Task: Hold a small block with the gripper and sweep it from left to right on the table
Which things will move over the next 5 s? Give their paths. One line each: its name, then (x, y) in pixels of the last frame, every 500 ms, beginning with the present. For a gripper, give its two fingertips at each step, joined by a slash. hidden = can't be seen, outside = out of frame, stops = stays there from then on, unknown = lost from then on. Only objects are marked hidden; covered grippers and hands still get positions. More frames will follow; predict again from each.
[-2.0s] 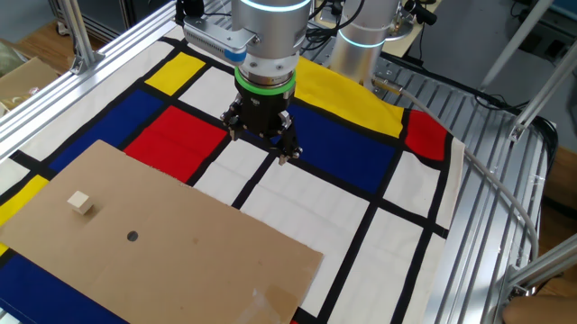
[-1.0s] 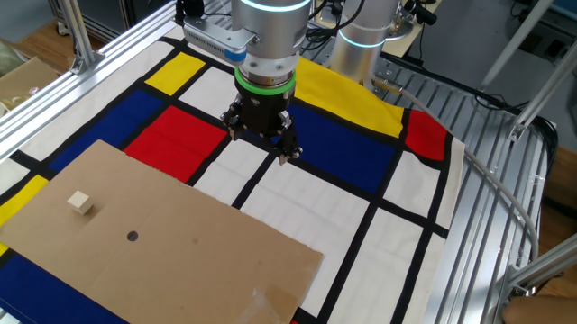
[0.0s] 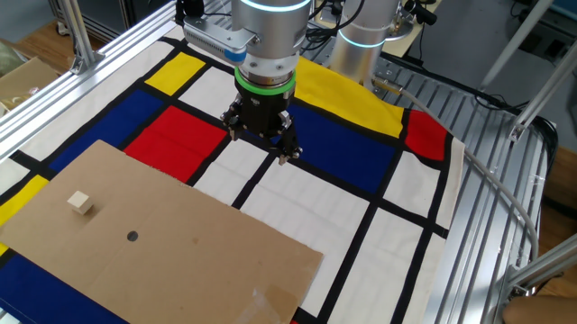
black two-finger gripper: (234, 140)/(281, 163) (238, 144)/(277, 163) (245, 151)/(269, 162) (255, 155)/(260, 157) (255, 155)/(260, 157) (238, 157)/(243, 159) (221, 159)/(225, 161) (167, 164)/(171, 165) (124, 164)/(128, 166) (98, 168)/(103, 169) (95, 168)/(99, 170)

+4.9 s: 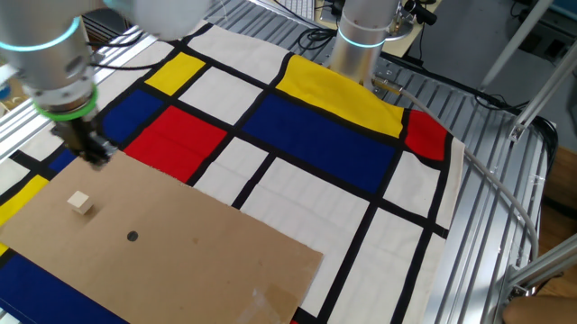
black two-finger gripper: (95, 168)/(99, 170) (95, 168)/(99, 170) (95, 168)/(99, 170) (95, 168)/(99, 170) (95, 168)/(99, 170) (80, 185)/(84, 187) (79, 188)/(83, 190) stops

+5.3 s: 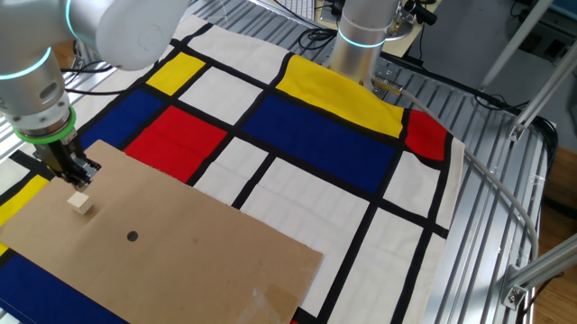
black two-finger gripper: (78, 190)/(82, 192) (78, 190)/(82, 192) (78, 190)/(81, 192) (79, 190)/(82, 192) (79, 189)/(83, 191) (78, 191)/(81, 193) (75, 194)/(79, 196) (73, 197)/(76, 199) stops

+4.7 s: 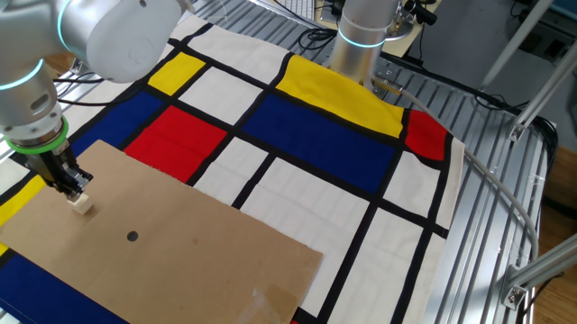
black two-finger gripper: (71, 200)/(75, 202) (71, 200)/(76, 202) (68, 199)/(82, 205) (68, 199)/(82, 205) (68, 199)/(82, 205) (68, 199)/(82, 205) (70, 201)/(83, 208) (73, 204)/(86, 211) stops

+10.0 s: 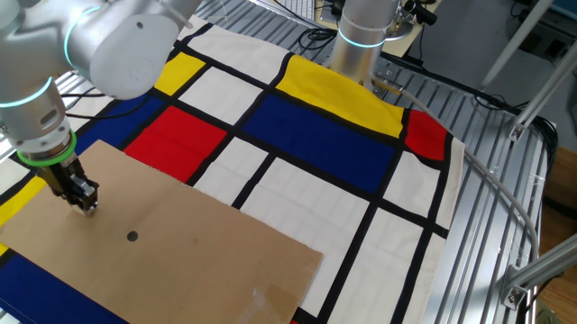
small wooden block: (84, 205) (83, 207) (84, 208) (86, 209) (88, 210) (91, 211) (94, 212) (98, 213) (104, 215) (109, 216) (115, 218)
black two-finger gripper: (78, 207)/(89, 213) (78, 209)/(89, 216) (79, 211)/(91, 217) (81, 212)/(92, 218) (83, 213)/(94, 219) (86, 213)/(97, 220) (89, 214)/(101, 221) (93, 216)/(105, 222) (99, 217)/(111, 224) (104, 219)/(115, 225) (110, 221)/(122, 227)

